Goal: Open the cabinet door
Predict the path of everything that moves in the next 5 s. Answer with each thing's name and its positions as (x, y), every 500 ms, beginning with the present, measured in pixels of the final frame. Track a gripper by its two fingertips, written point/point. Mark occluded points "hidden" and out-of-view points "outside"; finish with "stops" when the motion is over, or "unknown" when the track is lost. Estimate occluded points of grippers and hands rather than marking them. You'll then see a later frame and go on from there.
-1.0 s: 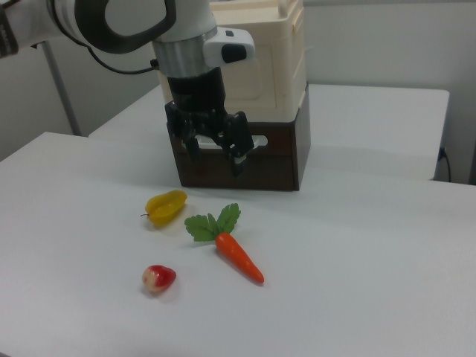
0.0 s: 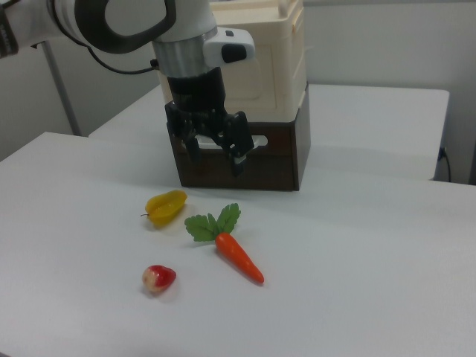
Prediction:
gripper: (239, 173)/(199, 161) (237, 171)/(198, 160) (237, 162)/(197, 151) (219, 152)/(181, 146) (194, 129)/(157, 130) (187, 99)/(155, 94) (182, 86)/(151, 83) (182, 79)/(160, 78) (179, 77)/(174, 77) (179, 78)/(173, 78) (173, 86)/(167, 86)

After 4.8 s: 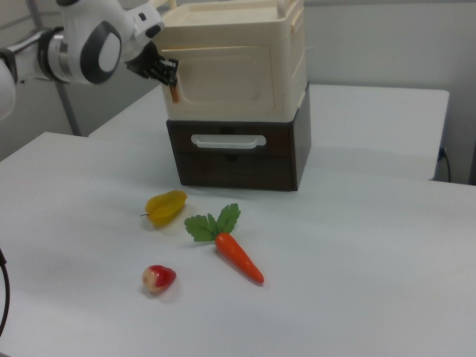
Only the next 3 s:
cream cabinet door with orange handle: (221, 80) (220, 85) (227, 91) (236, 97) (248, 99) (256, 100) (257, 100)
gripper: (175, 84)/(169, 83) (171, 96)/(165, 95) (187, 133)/(165, 130) (188, 150)/(150, 142) (190, 158)/(155, 151) stops

